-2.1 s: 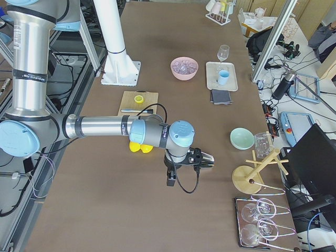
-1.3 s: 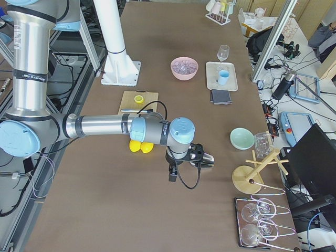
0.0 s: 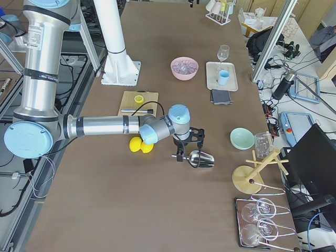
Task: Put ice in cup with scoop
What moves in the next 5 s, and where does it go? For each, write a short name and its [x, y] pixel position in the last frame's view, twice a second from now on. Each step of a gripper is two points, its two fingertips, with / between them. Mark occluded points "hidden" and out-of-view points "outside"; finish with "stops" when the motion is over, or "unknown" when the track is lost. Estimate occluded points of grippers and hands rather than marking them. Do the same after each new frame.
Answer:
metal scoop: [197, 159] [197, 159] [197, 159] [197, 159] [197, 159] [197, 151] [197, 144] [196, 135] [193, 117] [192, 103] [190, 92]
robot's left gripper: [197, 5]/[191, 8] [194, 20]/[186, 22] [188, 38]/[178, 39] [186, 48]/[176, 49] [184, 52]/[174, 53] [187, 57]/[176, 57] [189, 60]/[178, 61] stops
robot's right gripper: [184, 144]/[181, 159] [182, 147]/[180, 162] [179, 149]/[177, 163] [178, 151]/[176, 163] [177, 153]/[176, 161] [175, 155]/[175, 159] [173, 147]/[173, 151] [175, 140]/[176, 143] [178, 131]/[181, 133] [183, 110]/[186, 111] [182, 94]/[186, 94]

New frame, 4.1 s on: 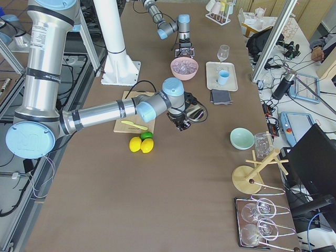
metal scoop: [193, 114] [191, 102] [190, 91] [187, 81] [185, 71] [185, 67] stops
robot's right gripper: [179, 129]/[181, 131] [183, 106]/[186, 107] [182, 93]/[185, 93] [178, 85]/[181, 86] [178, 78]/[182, 79] [181, 71]/[184, 71] [184, 68]/[187, 68] stops

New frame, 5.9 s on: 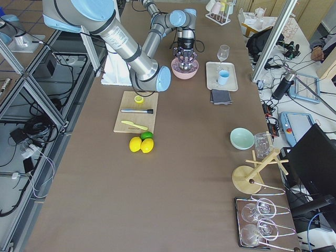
metal scoop: [185, 65] [185, 66] [186, 67] [186, 68] [188, 68] [189, 68] [193, 69] [202, 71] [210, 72] [215, 72] [220, 72]
robot's left gripper: [189, 60]/[178, 61] [189, 60]/[178, 61] [189, 60]/[178, 61] [189, 61]/[178, 61] [188, 61]/[178, 62] [188, 61]/[178, 62] [188, 61]/[178, 62] [188, 61]/[178, 62] [188, 60]/[177, 60] [186, 50]/[175, 51] [187, 43]/[176, 43]
robot's right gripper: [184, 73]/[187, 73] [185, 78]/[188, 78] [186, 80]/[189, 80] [186, 81]/[188, 81] [183, 81]/[186, 81] [183, 80]/[186, 80] [186, 80]/[189, 81] [191, 84]/[194, 85] [198, 85]/[200, 86] [203, 83]/[206, 85] [207, 82]/[209, 84]

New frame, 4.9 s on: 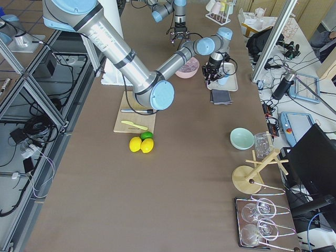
metal scoop: [219, 72] [222, 72] [222, 72] [223, 72] [222, 72] [222, 72] [222, 72] [222, 72] [222, 72] [222, 73] [213, 95]
robot's left gripper: [186, 44]/[175, 45] [187, 41]/[176, 42] [190, 34]/[179, 36] [201, 7]/[193, 11] outside/[194, 0] outside/[191, 0] outside/[190, 1] outside/[190, 0] outside stops
robot's right gripper: [206, 82]/[208, 84] [209, 81]/[212, 82] [210, 81]/[212, 82] [209, 81]/[212, 82] [209, 80]/[212, 82] [209, 79]/[212, 80] [210, 78]/[212, 79] [211, 78]/[214, 79] [212, 77]/[215, 79] [212, 77]/[215, 78] [203, 88]/[206, 90]

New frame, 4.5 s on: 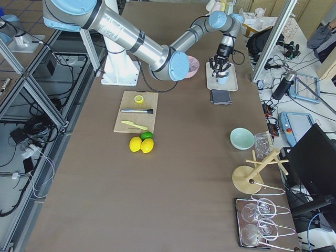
metal scoop: [222, 71] [213, 94] [204, 116] [198, 134] [198, 144] [198, 155] [197, 158] [195, 159] stops
robot's right gripper: [212, 77]/[215, 78] [205, 87]/[207, 88] [182, 115]/[183, 117] [168, 153]/[168, 157] [173, 162]/[173, 166] [174, 156]/[174, 160] [172, 157]/[172, 160] [171, 157]/[170, 162] [170, 150]/[170, 165] [168, 160]/[170, 178] [165, 166]/[166, 185]

